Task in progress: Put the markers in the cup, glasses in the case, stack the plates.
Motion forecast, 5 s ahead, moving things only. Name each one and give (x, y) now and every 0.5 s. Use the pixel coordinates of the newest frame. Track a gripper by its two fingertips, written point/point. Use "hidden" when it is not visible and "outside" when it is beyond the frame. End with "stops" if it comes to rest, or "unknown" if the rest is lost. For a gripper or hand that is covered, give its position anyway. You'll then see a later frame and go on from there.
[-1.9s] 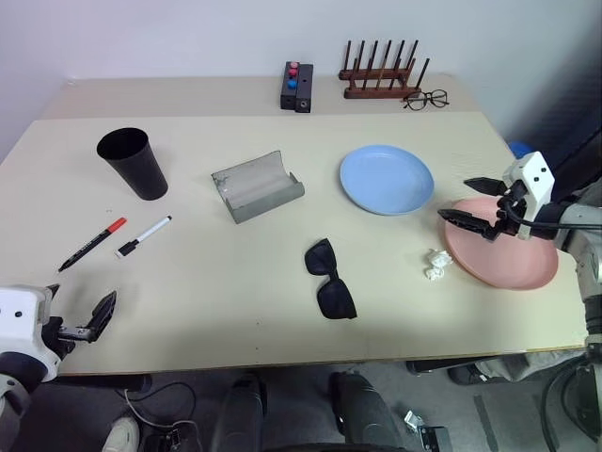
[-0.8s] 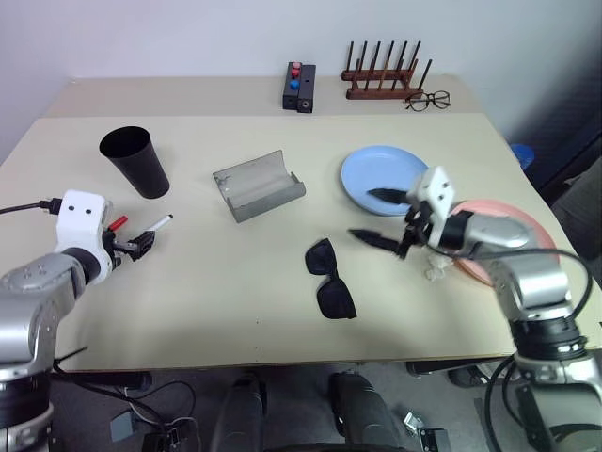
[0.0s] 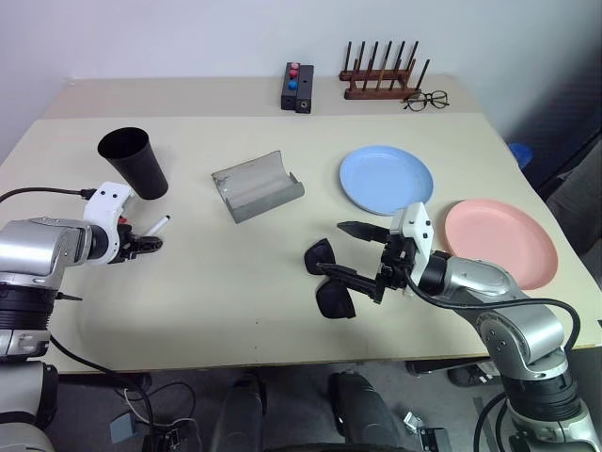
white marker with black cap: (144, 237) (144, 165) (87, 91) (102, 97) (116, 102) hidden (134, 169) stops
black marker with red cap: (92, 244) (92, 244) (92, 244) (92, 244) (92, 244) (92, 244) (92, 244) (92, 244) (100, 252) (97, 236) (79, 130)
left gripper: (163, 243)/(150, 238) (149, 172)/(142, 170) (98, 98)/(93, 97) (111, 103)/(106, 102) (124, 108)/(119, 107) (141, 109)/(96, 111) (69, 111)/(18, 116) (112, 216)/(65, 209) (121, 244)/(106, 240) (107, 226)/(103, 223) (84, 119)/(79, 117)
right gripper: (316, 265)/(337, 225) (307, 257)/(326, 216) (263, 198)/(293, 162) (257, 197)/(289, 162) (251, 196)/(285, 163) (249, 201)/(282, 167) (267, 199)/(298, 165) (294, 258)/(309, 212) (302, 278)/(314, 230) (297, 269)/(311, 221) (262, 211)/(288, 167)

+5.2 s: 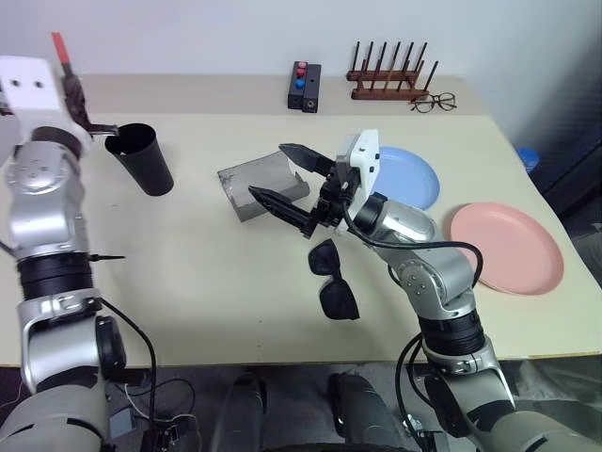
black marker with red cap: (72, 88) (97, 94) (112, 104) (137, 144) (142, 154) stops
gray glasses case: (258, 186) (258, 186) (258, 186) (258, 186) (258, 186) (260, 190) (259, 214) (256, 244) (254, 246) stops
left gripper: (75, 76)/(70, 75) (99, 83)/(94, 82) (117, 89)/(111, 89) (191, 119)/(153, 109) (255, 179)/(218, 158) (268, 219)/(253, 206) (255, 242)/(250, 236) (239, 273)/(236, 261) (233, 282)/(231, 249) (233, 300)/(229, 263) (245, 314)/(242, 274)
right gripper: (248, 187)/(278, 146) (244, 188)/(277, 150) (241, 192)/(274, 151) (277, 217)/(302, 174) (317, 250)/(333, 204) (345, 268)/(360, 221) (354, 271)/(369, 226) (348, 274)/(363, 232) (331, 282)/(351, 252) (315, 283)/(335, 265) (321, 274)/(328, 269)

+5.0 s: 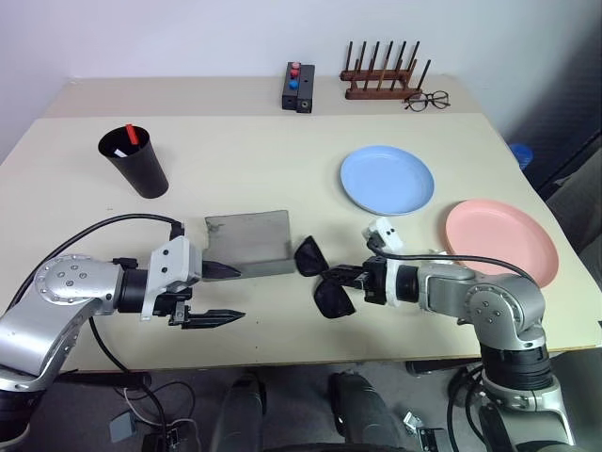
gray glasses case: (249, 246) (243, 248) (234, 250) (234, 250) (235, 252) (238, 253) (241, 252) (240, 257) (240, 265) stops
black sunglasses: (325, 278) (320, 267) (286, 211) (230, 231) (233, 250) (240, 256) (243, 256) (243, 256) hidden hidden hidden
left gripper: (245, 314)/(242, 274) (235, 304)/(227, 266) (182, 275)/(162, 246) (172, 288)/(150, 260) (174, 287)/(153, 259) (179, 254)/(165, 234) (199, 199)/(196, 195) (243, 224)/(240, 221) (245, 256)/(241, 252) (247, 262)/(244, 257) (242, 252)/(239, 248)
right gripper: (321, 274)/(328, 269) (315, 264)/(322, 259) (279, 213)/(285, 206) (227, 232)/(231, 224) (228, 252)/(234, 237) (247, 252)/(256, 224) (292, 246)/(299, 214) (336, 266)/(345, 231) (347, 251)/(359, 221) (365, 226)/(379, 202) (381, 215)/(391, 200)

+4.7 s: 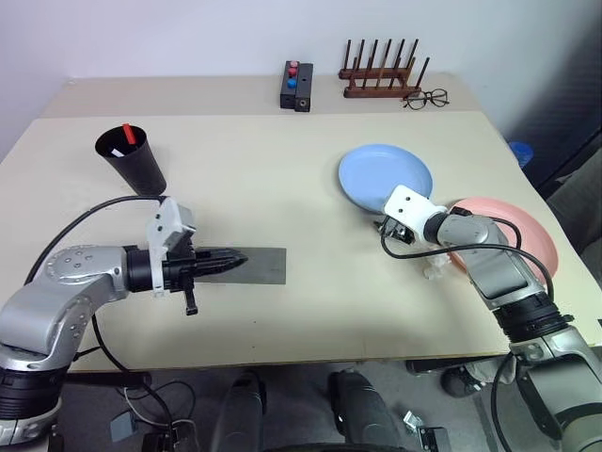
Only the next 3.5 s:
blue plate: (387, 180) (398, 165) (497, 193) (505, 241) stops
crumpled white tissue: (437, 265) (437, 265) (437, 265) (437, 265) (436, 263) (435, 257) (462, 244) hidden
left gripper: (248, 259)/(245, 254) (238, 248)/(235, 244) (293, 243)/(291, 239) (322, 251)/(319, 248) (312, 248)/(309, 244) (306, 246)/(303, 241) (291, 245)/(288, 241) (214, 239)/(211, 236)
right gripper: (373, 223)/(388, 201) (386, 209)/(393, 200) (482, 239)/(489, 233) (483, 267)/(493, 242) (451, 269)/(456, 247) (431, 261)/(433, 249) (460, 247)/(467, 233) (430, 228)/(446, 204)

